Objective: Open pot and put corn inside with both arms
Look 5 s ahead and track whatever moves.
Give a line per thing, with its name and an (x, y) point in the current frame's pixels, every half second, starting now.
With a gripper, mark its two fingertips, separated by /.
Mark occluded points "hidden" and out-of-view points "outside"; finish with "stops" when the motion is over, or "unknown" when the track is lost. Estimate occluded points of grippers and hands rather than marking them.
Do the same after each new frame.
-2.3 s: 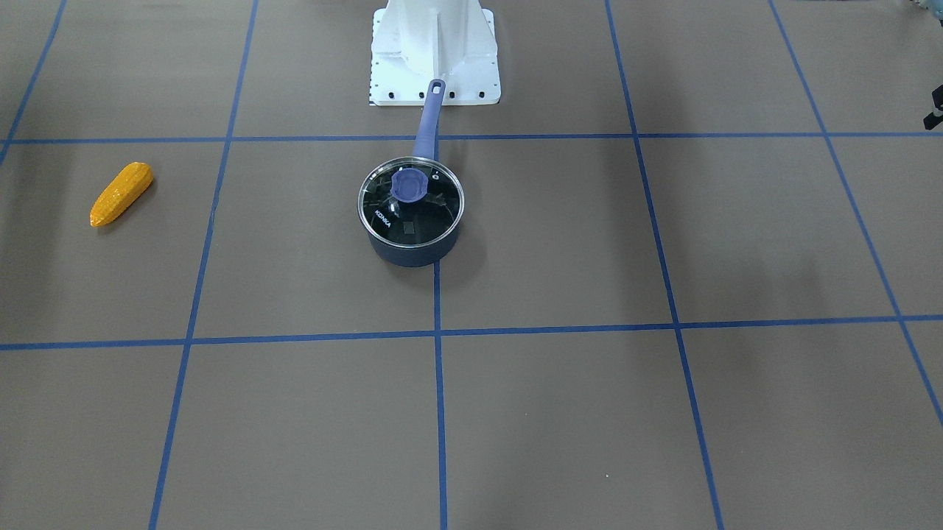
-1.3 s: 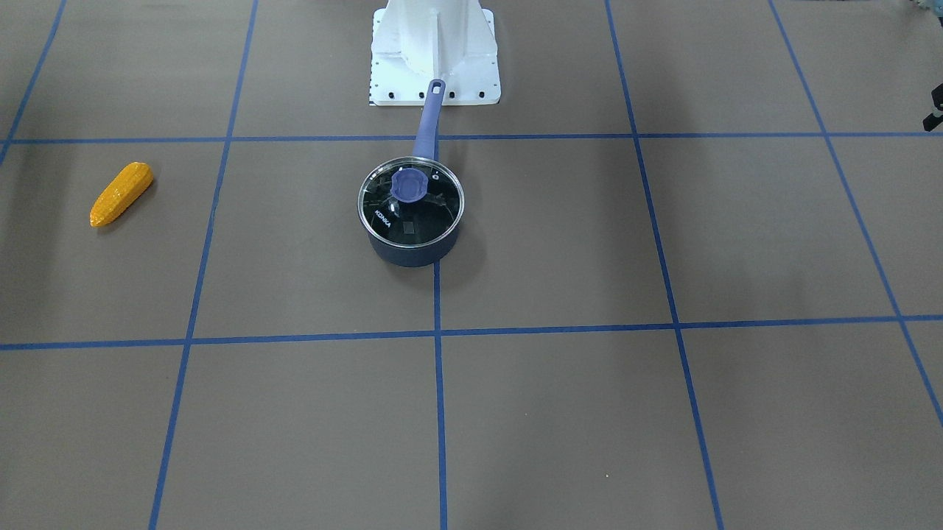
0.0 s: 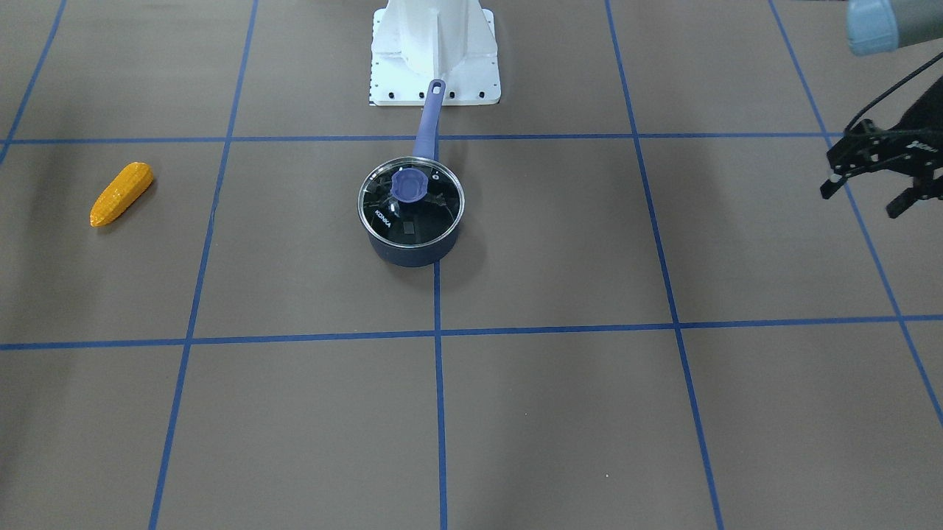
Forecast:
glass lid with blue knob: (411, 202) (411, 202) (411, 202) (411, 202) (411, 202) (411, 202) (411, 202) (408, 189) (487, 185) (589, 188) (684, 199)
robot's left gripper: (889, 214)/(827, 195) (701, 220)/(643, 210) (552, 191)/(494, 184) (471, 195)/(414, 189) (441, 187)/(386, 185) (438, 188)/(385, 188) (429, 191)/(393, 191) (423, 180)/(388, 179) (481, 167)/(444, 162) (646, 178)/(608, 168) (760, 191)/(725, 177)

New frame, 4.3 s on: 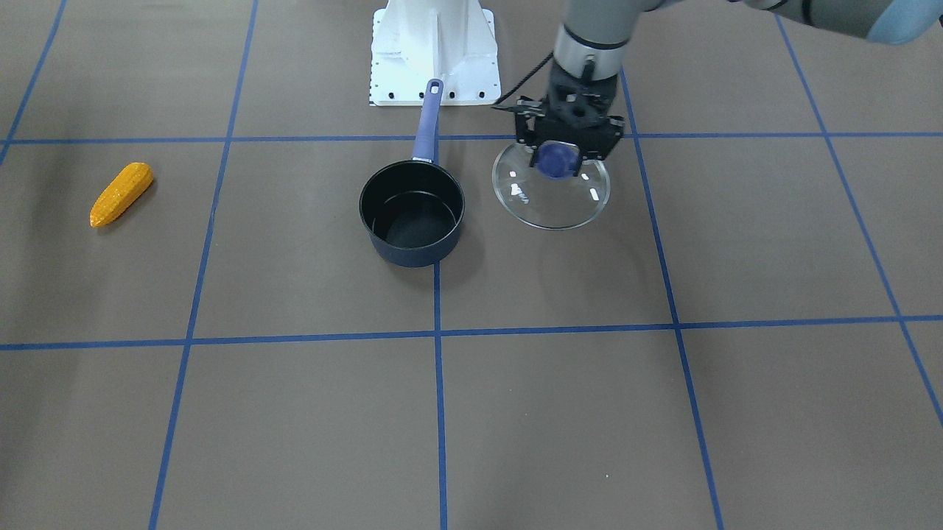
glass lid with blue knob: (551, 184) (646, 195) (740, 206) (754, 209) stops
robot's left gripper: (573, 173)/(536, 164) (732, 185)/(695, 172) (776, 203)/(744, 189) (779, 201)/(749, 188) (777, 207)/(748, 194) (787, 210)/(742, 190) (869, 202)/(817, 184) outside/(933, 152) outside stops
robot's right gripper: outside outside outside outside outside outside outside outside (65, 207)/(6, 210) (115, 208)/(62, 202) (131, 212)/(87, 205)

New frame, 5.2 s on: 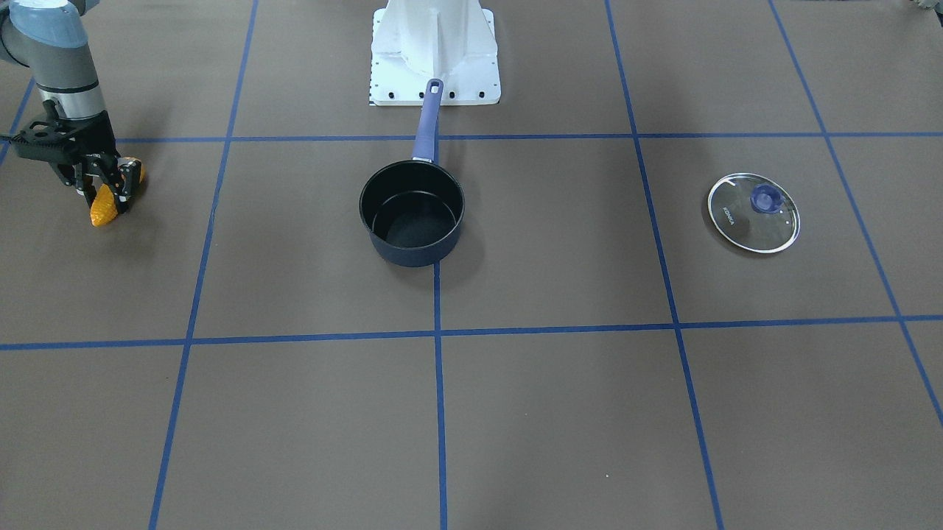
yellow corn cob: (118, 194) (140, 194) (237, 197) (341, 199) (395, 211) (396, 222) stops
robot's right gripper: (125, 213)/(94, 208) (152, 210)/(130, 208) (278, 233)/(257, 236) (393, 224)/(371, 229) (418, 216)/(378, 226) (371, 246)/(314, 253) (148, 295)/(69, 308) outside outside outside outside

